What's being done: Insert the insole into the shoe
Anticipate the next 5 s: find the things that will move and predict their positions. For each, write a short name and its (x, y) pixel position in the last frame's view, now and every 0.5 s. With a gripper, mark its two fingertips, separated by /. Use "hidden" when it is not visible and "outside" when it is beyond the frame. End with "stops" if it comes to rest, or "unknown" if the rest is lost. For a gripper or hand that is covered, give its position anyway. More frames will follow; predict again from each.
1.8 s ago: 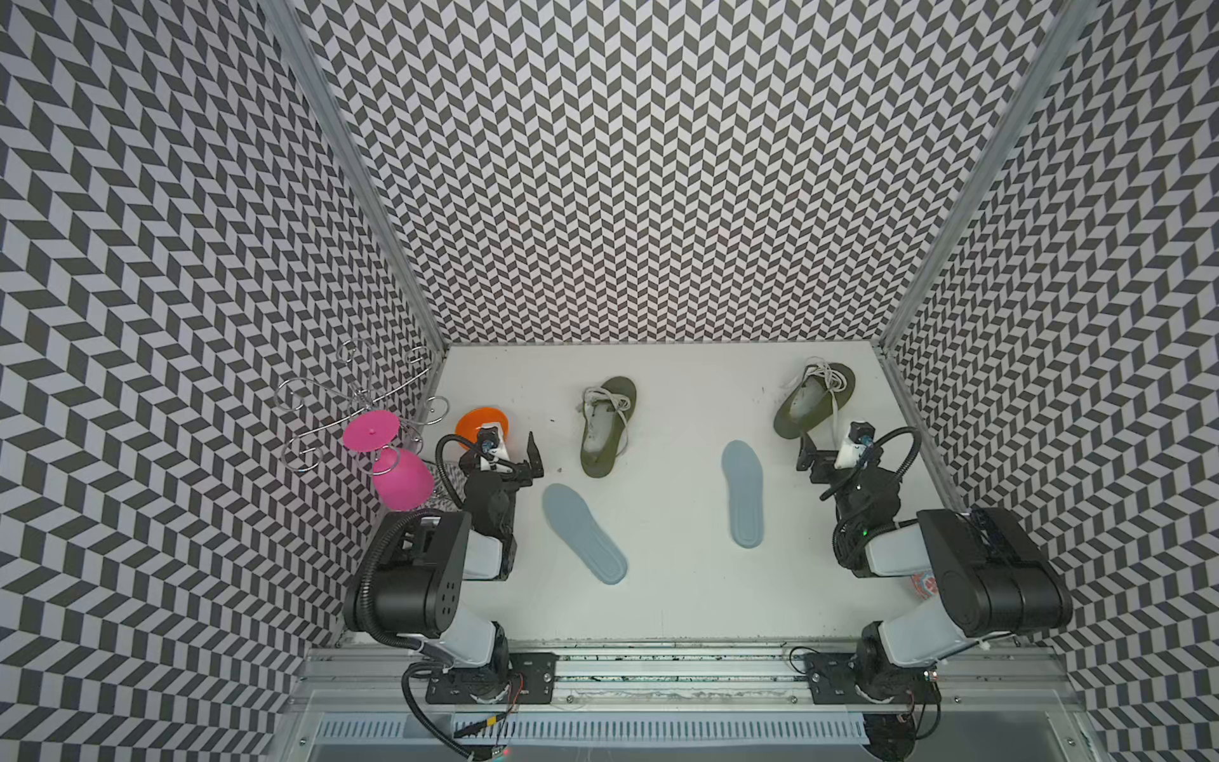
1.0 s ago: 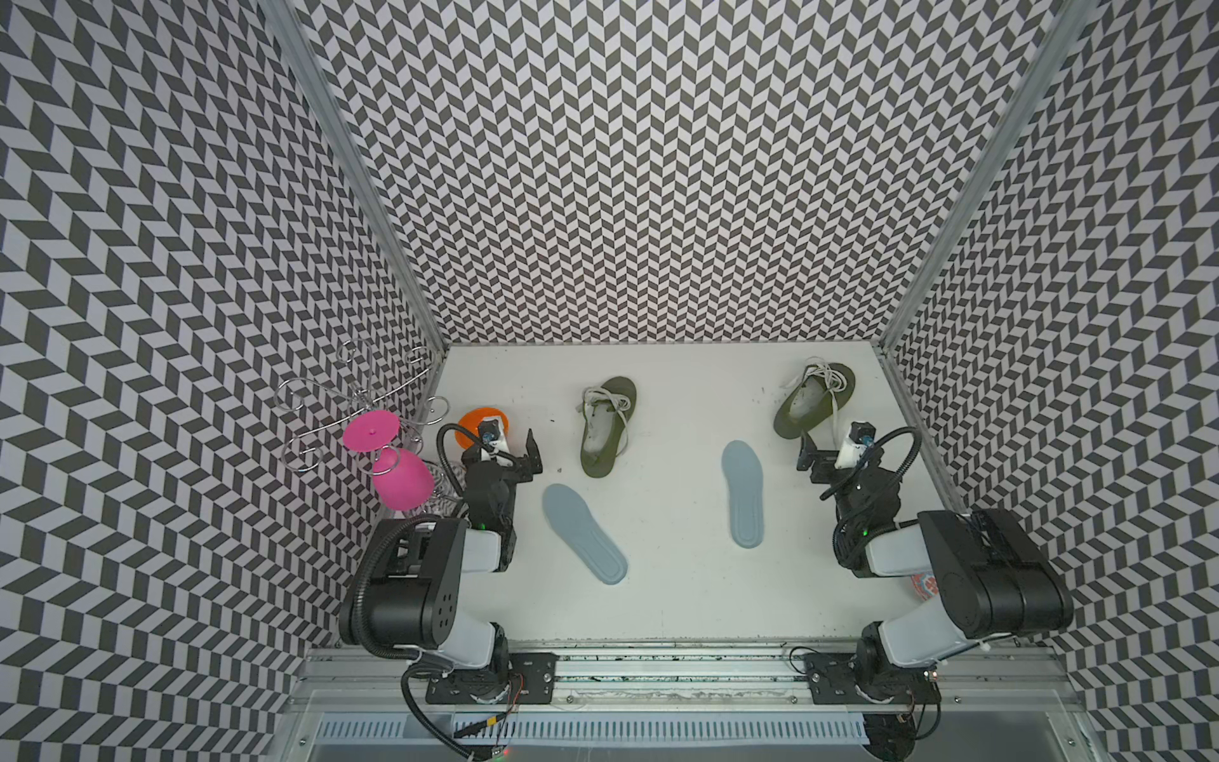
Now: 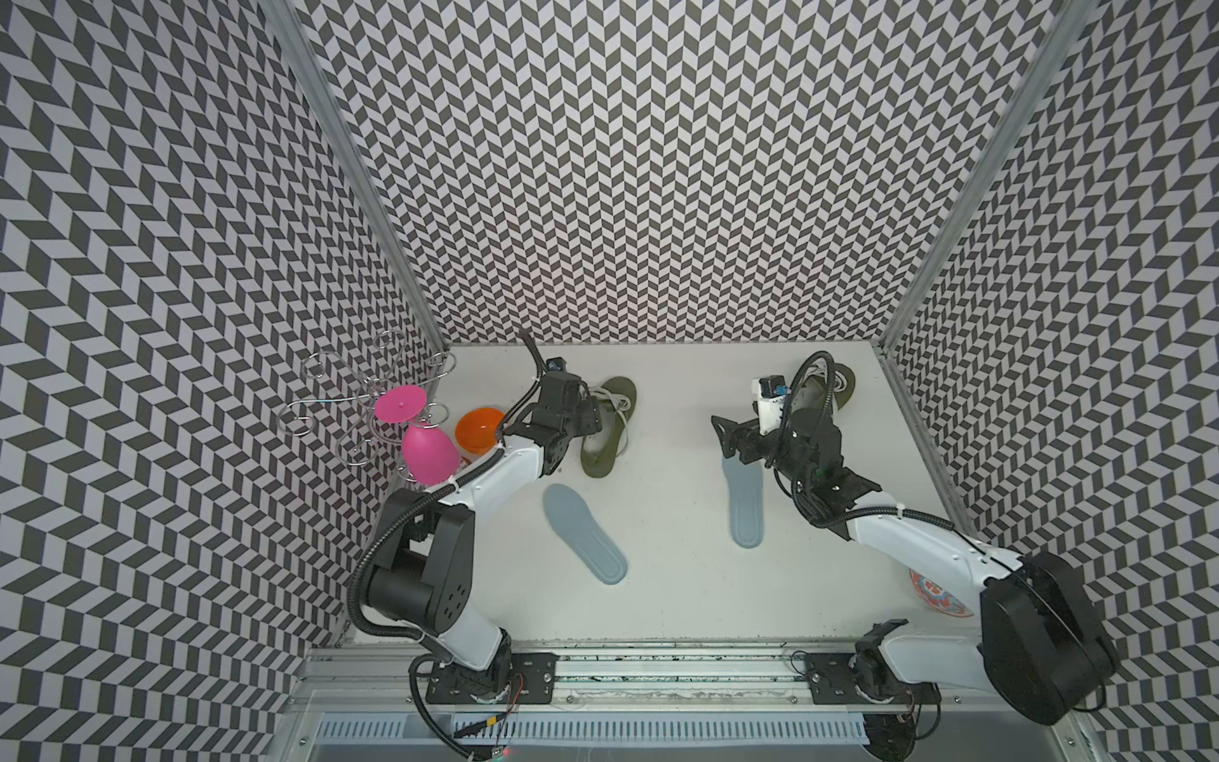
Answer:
olive green shoe: (608, 425) (619, 427) (631, 430) (686, 463) (694, 469) (686, 471) stops
robot's left gripper: (562, 412)/(593, 407) (576, 425)/(599, 421) (602, 422)/(603, 422) (674, 466)/(675, 465) (679, 471)/(681, 471) (664, 472)/(665, 471) (657, 491)/(663, 489) (631, 483)/(668, 483) (641, 432)/(680, 452) (647, 435)/(676, 463) (653, 433)/(669, 446)
robot's right gripper: (712, 418)/(751, 406) (688, 429)/(725, 416) (684, 436)/(720, 423) (688, 464)/(721, 456) (705, 484)/(734, 476) (712, 471)/(728, 469) (708, 472)/(711, 471) (702, 467)/(708, 466) (700, 464)/(707, 463) (699, 467)/(707, 466) (693, 474)/(712, 471)

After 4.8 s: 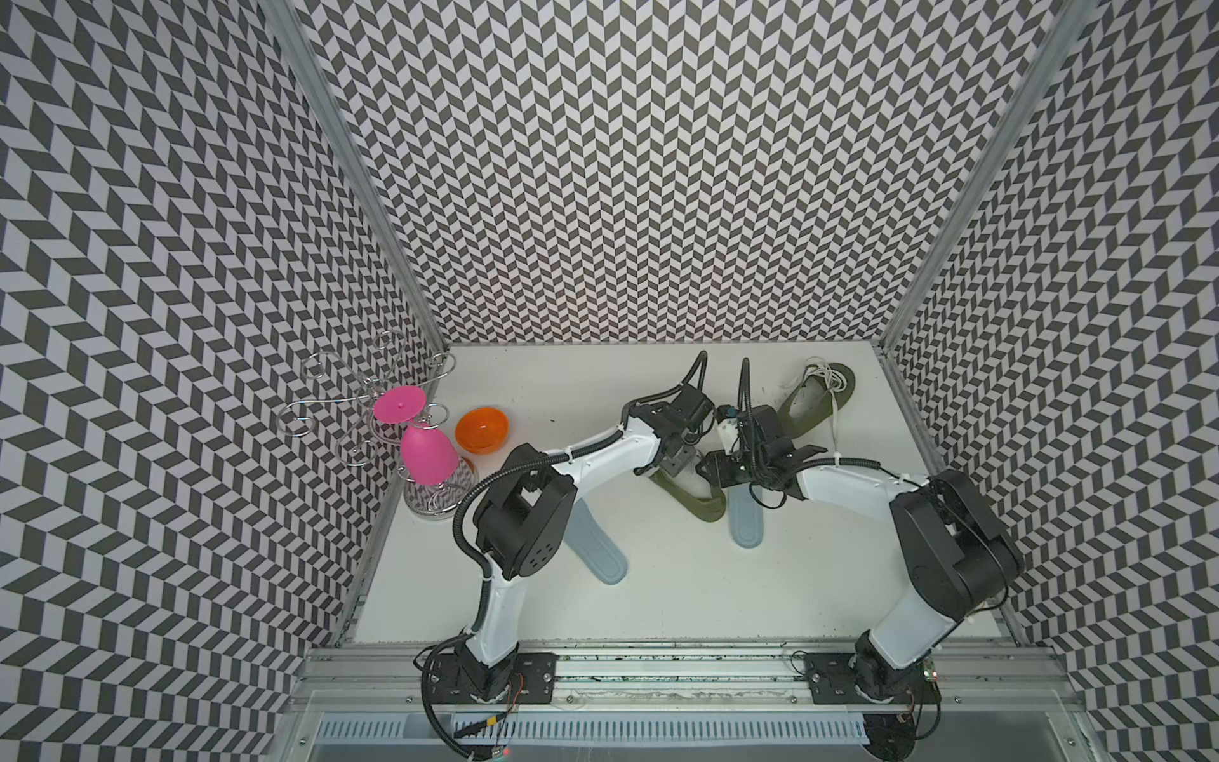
olive green shoe: (682, 474) (674, 469) (668, 464) (665, 463) (659, 465) stops
robot's left gripper: (651, 434)/(674, 456) (655, 434)/(663, 440) (656, 438)/(663, 442) (650, 434)/(657, 437) (637, 445)/(644, 448) (634, 442)/(641, 445) (635, 432)/(643, 436) (629, 438)/(655, 451) (597, 435)/(633, 440) (555, 522)/(582, 509) (561, 542)/(574, 533)
robot's right gripper: (696, 469)/(708, 467) (691, 478)/(719, 475) (692, 462)/(723, 459) (685, 470)/(720, 465) (715, 472)/(733, 471) (695, 477)/(708, 477) (676, 474)/(692, 474) (673, 464)/(691, 464) (678, 458)/(697, 457) stops

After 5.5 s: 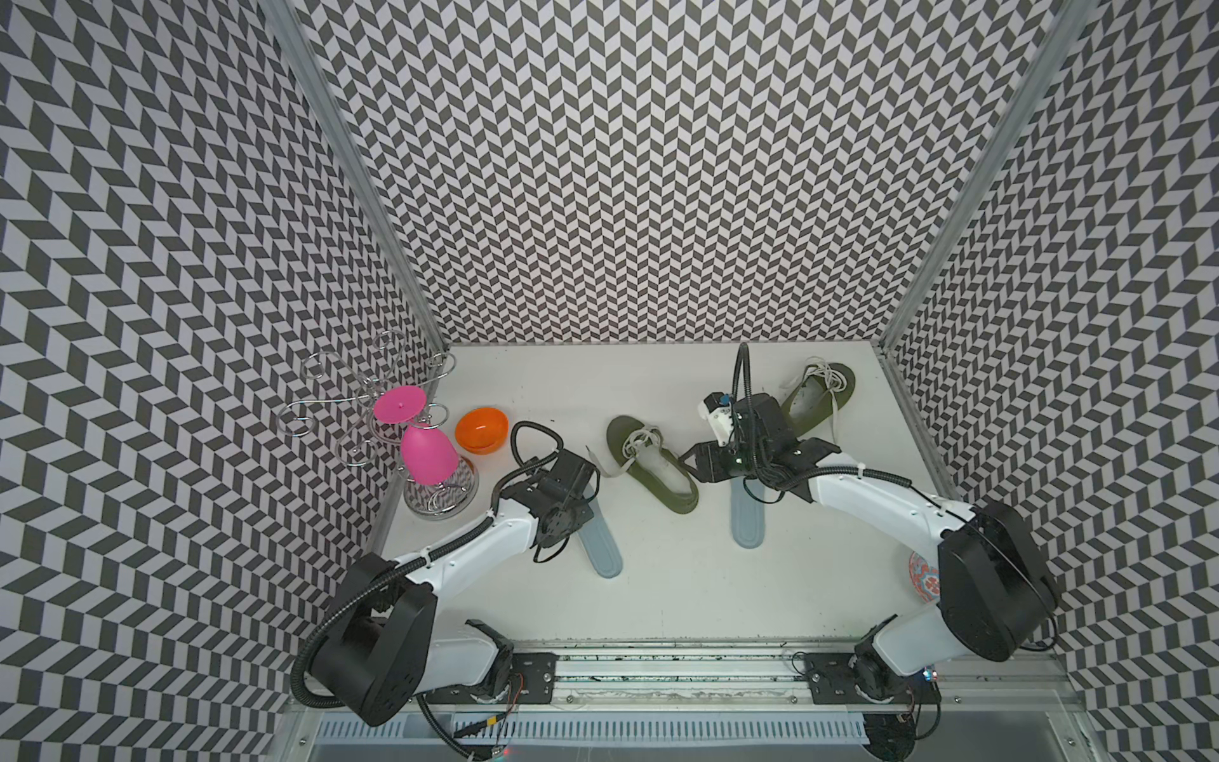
light blue insole: (589, 526) (612, 491) (636, 456) (650, 442) (657, 442) (662, 443) (670, 446) (685, 455) stops
robot's left gripper: (569, 518)/(570, 517) (600, 452)/(601, 451) (622, 438)/(623, 438) (630, 431)/(631, 431) (637, 432)/(638, 431) (643, 430)/(644, 429) (630, 426)/(667, 429) (643, 398)/(668, 419) (653, 412)/(671, 434) (660, 421)/(668, 431) (662, 426)/(670, 435)
robot's right gripper: (679, 462)/(696, 459) (661, 461)/(672, 458) (654, 453)/(662, 453) (666, 440)/(675, 442) (668, 437)/(676, 437) (665, 439)/(667, 439) (678, 442)/(679, 442) (690, 456)/(691, 456) stops

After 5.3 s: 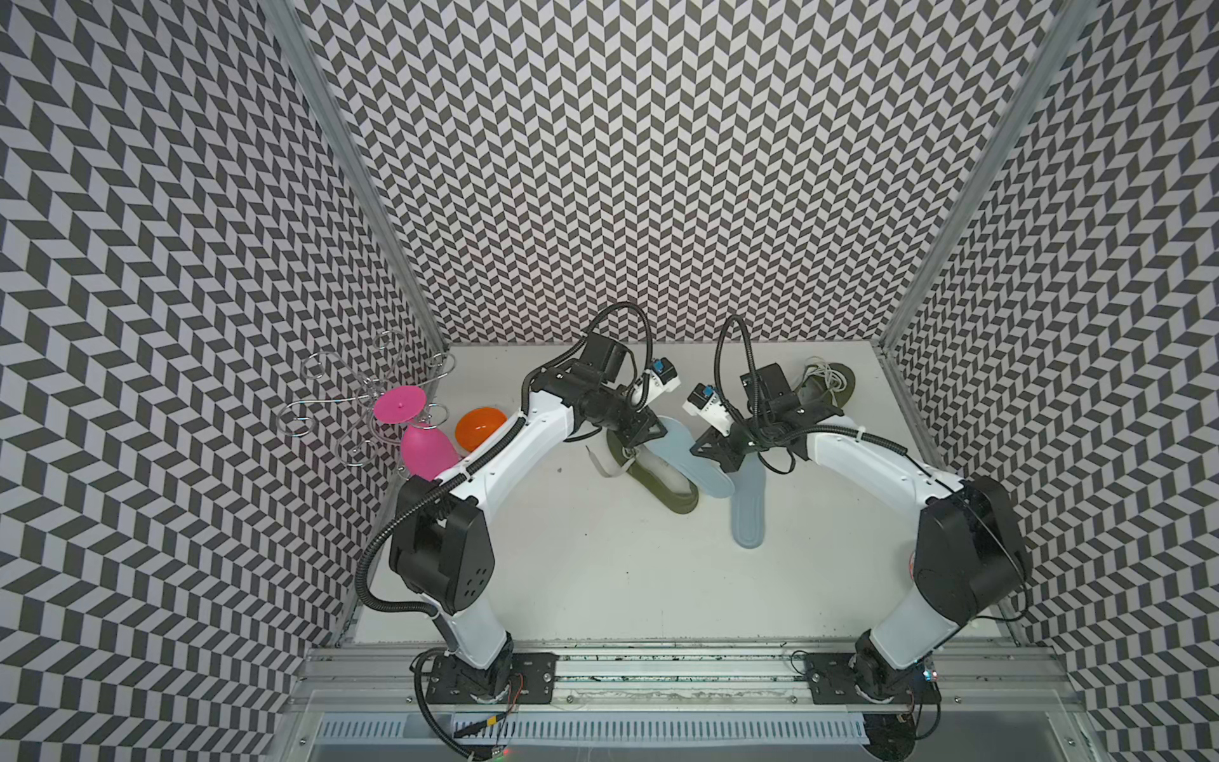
robot's left gripper: (659, 425)/(666, 434) (664, 430)/(665, 431) (684, 440)/(685, 442) (671, 418)/(672, 419) stops
robot's right gripper: (692, 451)/(692, 450) (692, 453)/(694, 450) (683, 463)/(695, 438) (673, 477)/(691, 445) (674, 454)/(700, 422) (677, 458)/(710, 420) (676, 451)/(703, 418) (677, 451)/(697, 424) stops

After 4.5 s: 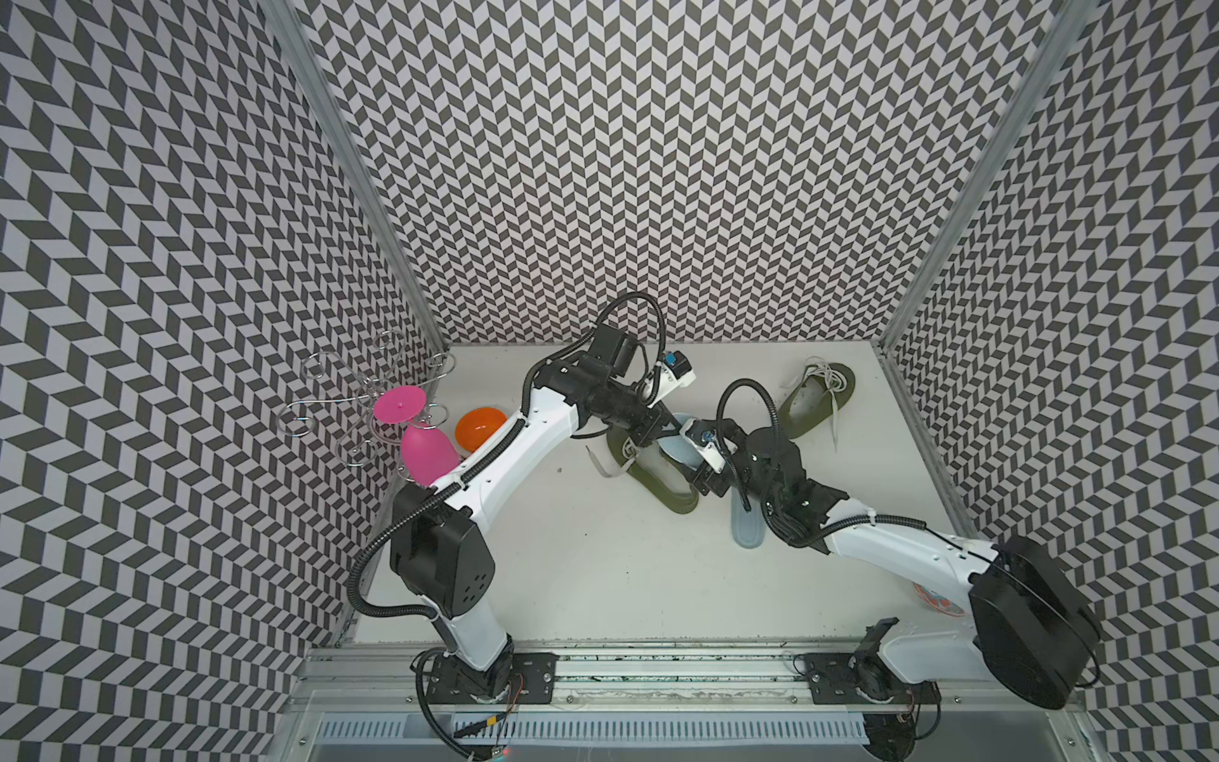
light blue insole: (703, 451) (703, 444) (704, 439) (707, 436) (720, 448) (728, 459) (727, 468) (725, 475) (724, 482) (721, 502) (718, 509)
robot's left gripper: (681, 431)/(682, 432) (674, 425)/(675, 427) (661, 406)/(677, 419) (624, 363)/(649, 369) (621, 447)/(650, 458) (620, 435)/(645, 449) (622, 436)/(646, 454) (626, 434)/(643, 449) (644, 438)/(648, 442) (653, 440)/(654, 441) (662, 434)/(663, 435)
robot's right gripper: (677, 458)/(703, 423) (681, 450)/(696, 426) (684, 443)/(697, 425) (688, 442)/(702, 426) (701, 447)/(717, 435) (706, 457)/(721, 448) (707, 463)/(722, 453) (706, 466)/(720, 457) (702, 482)/(714, 473) (700, 506)/(711, 498) (691, 507)/(701, 501)

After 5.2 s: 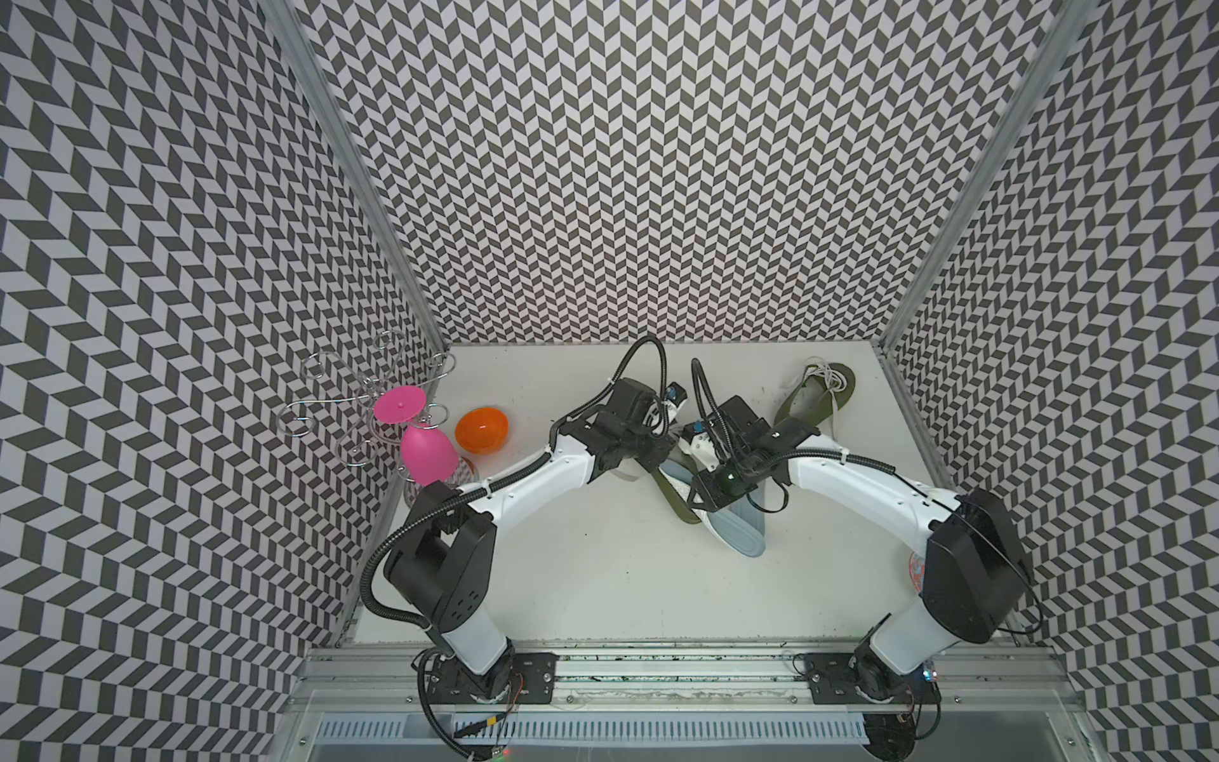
light blue insole: (716, 509) (718, 503) (708, 490) (698, 478) (688, 473) (680, 476) (680, 476) (681, 477) stops
robot's right gripper: (689, 505)/(700, 499) (696, 499)/(707, 494) (689, 480)/(700, 475) (669, 468)/(690, 459) (658, 468)/(689, 454) (700, 469)/(726, 466) (700, 498)/(718, 506) (693, 514)/(708, 525) (695, 510)/(702, 515) (702, 480)/(710, 481) (706, 494)/(708, 494)

